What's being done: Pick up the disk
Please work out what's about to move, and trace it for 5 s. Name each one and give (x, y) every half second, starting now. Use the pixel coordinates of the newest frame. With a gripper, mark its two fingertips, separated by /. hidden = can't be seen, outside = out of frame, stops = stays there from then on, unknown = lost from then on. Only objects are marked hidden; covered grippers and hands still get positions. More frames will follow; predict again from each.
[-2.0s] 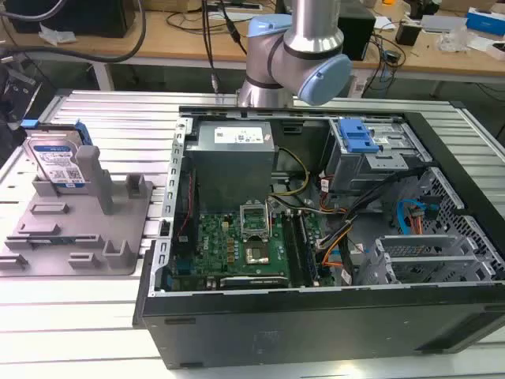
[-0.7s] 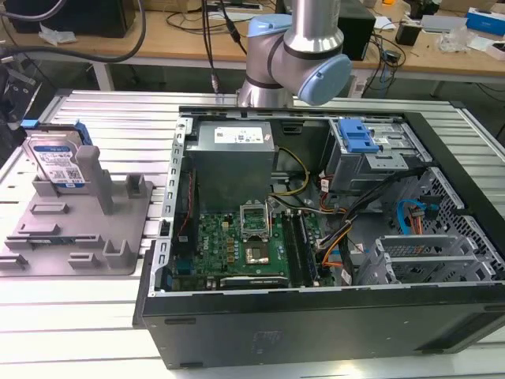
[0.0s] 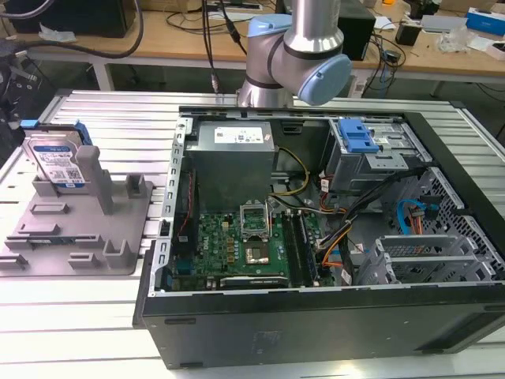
black robot gripper: (21, 144)/(36, 125) (20, 143)/(36, 124) (22, 143)/(37, 123) (27, 141)/(37, 121) (32, 139)/(38, 118) (32, 138)/(37, 118) (31, 138)/(36, 118) stops

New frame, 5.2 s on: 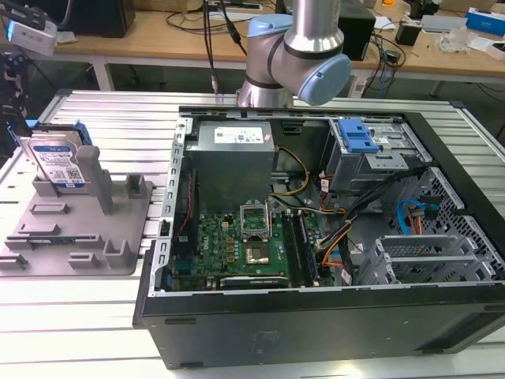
black robot gripper: (27, 137)/(34, 118) (27, 137)/(35, 118) (24, 141)/(34, 121) (19, 144)/(35, 124) (23, 137)/(38, 119) (27, 128)/(42, 112) (27, 123)/(42, 106) (25, 120)/(40, 103) (22, 122)/(36, 105) (20, 125)/(34, 108) (21, 128)/(35, 110)

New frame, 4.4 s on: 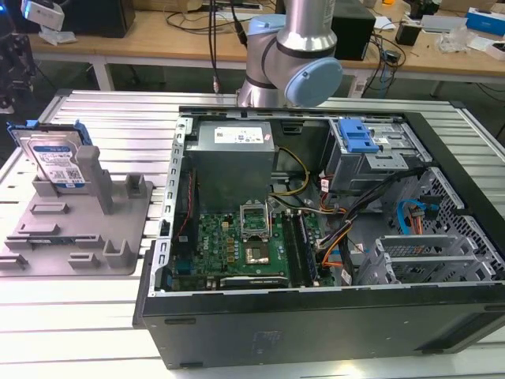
black robot gripper: (20, 125)/(34, 107) (21, 127)/(35, 110) (22, 130)/(36, 112) (23, 132)/(37, 115) (25, 135)/(38, 117) (26, 139)/(38, 120) (27, 141)/(39, 122) (28, 143)/(40, 124) (29, 145)/(41, 126) stops

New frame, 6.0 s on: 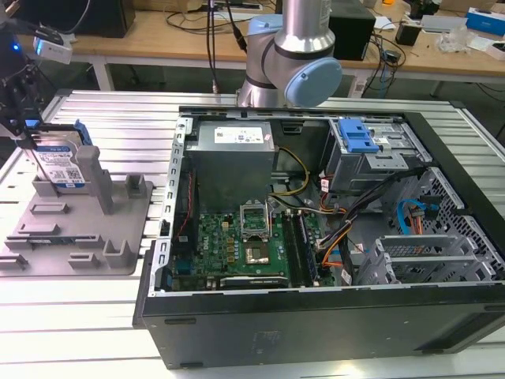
hard disk in blue caddy: (58, 157) (58, 157) (58, 157) (58, 157) (58, 157) (58, 157) (58, 157) (58, 157) (55, 151) (51, 142) (46, 132)
black robot gripper: (31, 148)/(43, 130) (31, 150)/(44, 131) (32, 150)/(44, 131) (32, 149)/(43, 133) (33, 148)/(40, 137) (33, 148)/(39, 137) (33, 148)/(39, 137) (33, 148)/(39, 137) (29, 141)/(36, 130) (23, 130)/(30, 119) (17, 118)/(24, 107)

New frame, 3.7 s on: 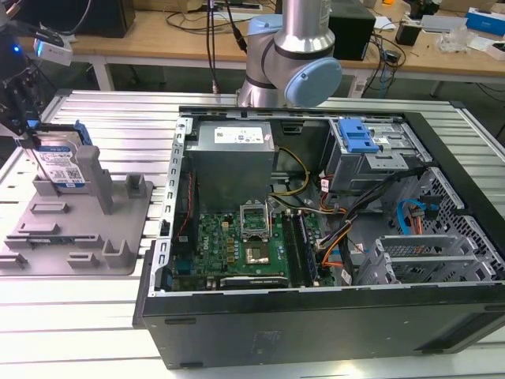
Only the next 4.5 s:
hard disk in blue caddy: (58, 157) (53, 148) (49, 138) (45, 128) (39, 117) (30, 99) (21, 81) (13, 66) stops
black robot gripper: (33, 148)/(39, 137) (27, 136)/(34, 126) (21, 125)/(28, 114) (14, 114)/(22, 102) (9, 105)/(17, 93) outside outside outside outside outside

